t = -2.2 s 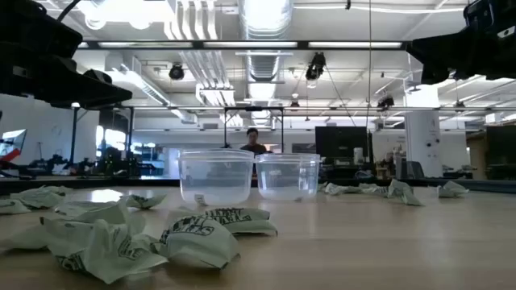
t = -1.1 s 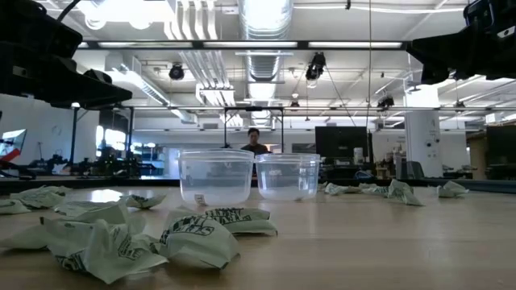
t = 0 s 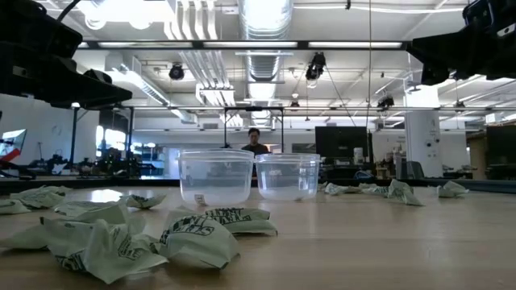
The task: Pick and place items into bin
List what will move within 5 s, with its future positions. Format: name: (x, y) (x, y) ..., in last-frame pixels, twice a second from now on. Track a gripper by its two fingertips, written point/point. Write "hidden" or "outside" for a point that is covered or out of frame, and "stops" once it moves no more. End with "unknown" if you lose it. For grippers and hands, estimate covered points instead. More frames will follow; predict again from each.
robot's left gripper: (126, 106)/(115, 105) (131, 89)/(120, 92) (133, 31)/(124, 25) outside outside outside (177, 34)/(167, 28) (121, 94)/(106, 86) (72, 162)/(48, 162) (53, 189)/(29, 194) (44, 197)/(37, 199)
robot's right gripper: (409, 46)/(406, 49) (410, 42)/(406, 46) (412, 29)/(408, 33) outside outside outside (366, 9)/(363, 11) (369, 48)/(365, 50) stops

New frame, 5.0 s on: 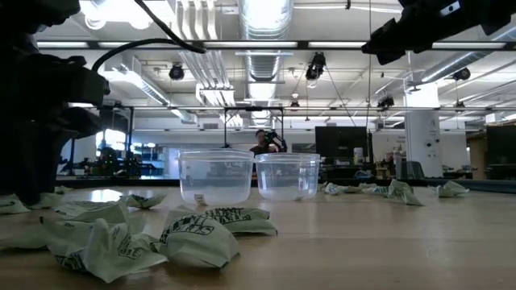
pale green candy packet: (39, 200) (94, 143) (186, 100) (212, 149) (215, 194) stops
pale green candy packet: (381, 192) (381, 192) (381, 192) (381, 192) (381, 192) (381, 192) (381, 192) (381, 192) (380, 191) (367, 170) (343, 140)
robot's left gripper: (44, 197)/(37, 199) (108, 133)/(108, 133) (205, 85)/(205, 85) (216, 128)/(215, 128) (217, 112)/(214, 120) (197, 79)/(194, 82) (165, 97)/(161, 100) (160, 96)/(156, 98) (152, 95)/(146, 97) (153, 93)/(148, 95) (154, 86)/(149, 87)
robot's right gripper: (366, 49)/(363, 51) (370, 56)/(366, 58) (369, 55)/(366, 57) (370, 56)/(366, 58) (376, 69)/(372, 71) (384, 134)/(380, 135) (388, 170)/(385, 170) (389, 189)/(387, 188) (393, 192)/(392, 191) (382, 182)/(382, 182) (342, 130)/(342, 130)

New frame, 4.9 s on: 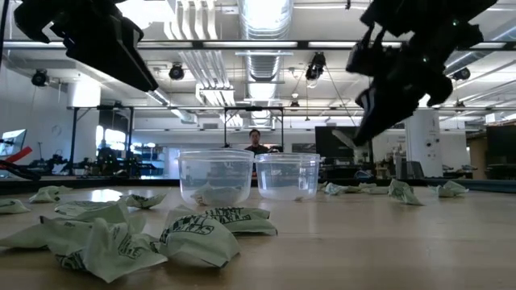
pale green candy packet: (351, 143) (310, 132) (289, 166) (286, 191) stops
pale green candy packet: (49, 194) (49, 194) (49, 194) (49, 194) (49, 194) (49, 194) (49, 194) (42, 196) (36, 197) (87, 165) (166, 133)
robot's left gripper: (154, 85)/(149, 86) (154, 86)/(149, 87) (152, 87)/(148, 88) (139, 108)/(133, 111) (76, 139)/(74, 142) (47, 166)/(47, 170) (55, 170)/(57, 175) (47, 188)/(47, 193) (35, 195)/(35, 196) (89, 163)/(89, 163) (181, 112)/(181, 112)
robot's right gripper: (354, 141)/(354, 141) (311, 131)/(311, 131) (295, 138)/(295, 138) (301, 124)/(298, 123) (346, 74)/(339, 77) (370, 50)/(363, 54) stops

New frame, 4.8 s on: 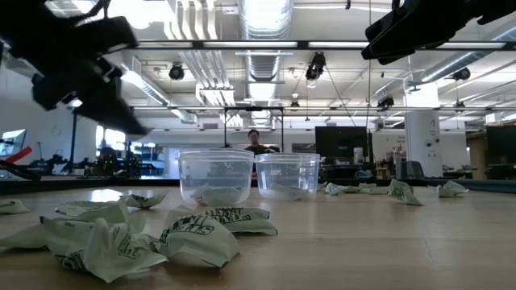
pale green candy packet: (139, 135) (207, 131) (216, 137) (221, 187) stops
pale green candy packet: (404, 193) (404, 193) (404, 193) (404, 193) (404, 193) (404, 193) (406, 193) (408, 193) (403, 187) (366, 153) (315, 123)
robot's left gripper: (147, 128)/(147, 128) (211, 132)/(211, 132) (218, 136)/(217, 136) (222, 129)/(220, 133) (207, 98)/(202, 98) (169, 78)/(161, 76) (165, 78)/(156, 76) (164, 79)/(155, 77) (164, 79)/(155, 77) (163, 81)/(154, 79) (163, 83)/(154, 82)
robot's right gripper: (371, 54)/(365, 57) (371, 54)/(365, 57) (373, 59)/(368, 61) (387, 80)/(380, 83) (414, 118)/(403, 122) (402, 162)/(392, 162) (402, 185)/(394, 184) (405, 187)/(399, 187) (399, 184)/(399, 184) (366, 143)/(366, 143) (313, 111)/(313, 111)

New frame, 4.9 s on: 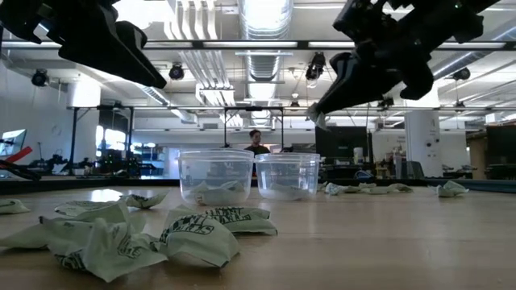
pale green candy packet: (318, 117) (306, 146) (293, 175) (289, 187) stops
pale green candy packet: (143, 201) (143, 201) (143, 201) (143, 201) (143, 201) (143, 201) (141, 201) (136, 201) (143, 187) (164, 152) (191, 123)
robot's left gripper: (163, 83)/(154, 82) (163, 83)/(154, 82) (163, 83)/(154, 82) (141, 106)/(130, 102) (137, 151)/(124, 152) (150, 173)/(141, 178) (149, 191)/(139, 196) (139, 199)/(131, 203) (121, 198)/(120, 198) (154, 146)/(154, 146) (195, 113)/(195, 114)
robot's right gripper: (318, 111)/(317, 111) (297, 134)/(297, 134) (296, 135)/(296, 134) (303, 111)/(300, 108) (341, 59)/(336, 60) (346, 59)/(341, 60) (348, 63)/(343, 64) (348, 63)/(343, 64) (347, 64)/(343, 64) (349, 68)/(345, 68) (349, 68)/(345, 68)

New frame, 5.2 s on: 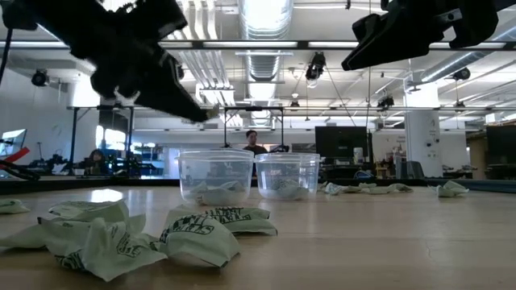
pale green candy packet: (204, 114) (218, 130) (215, 191) stops
pale green candy packet: (379, 190) (379, 190) (379, 190) (379, 190) (379, 190) (379, 190) (379, 190) (379, 190) (380, 185) (368, 158) (346, 129)
robot's left gripper: (202, 120)/(202, 120) (214, 129)/(213, 131) (213, 118)/(212, 124) (209, 91)/(207, 94) (207, 82)/(205, 84) stops
robot's right gripper: (349, 68)/(345, 68) (352, 73)/(348, 73) (384, 121)/(381, 120) (379, 136)/(378, 134) (379, 157)/(376, 157) (379, 170)/(374, 168) (381, 191)/(376, 187) (381, 193)/(378, 190) (381, 191)/(381, 191) (370, 159)/(370, 159) (336, 121)/(336, 121)

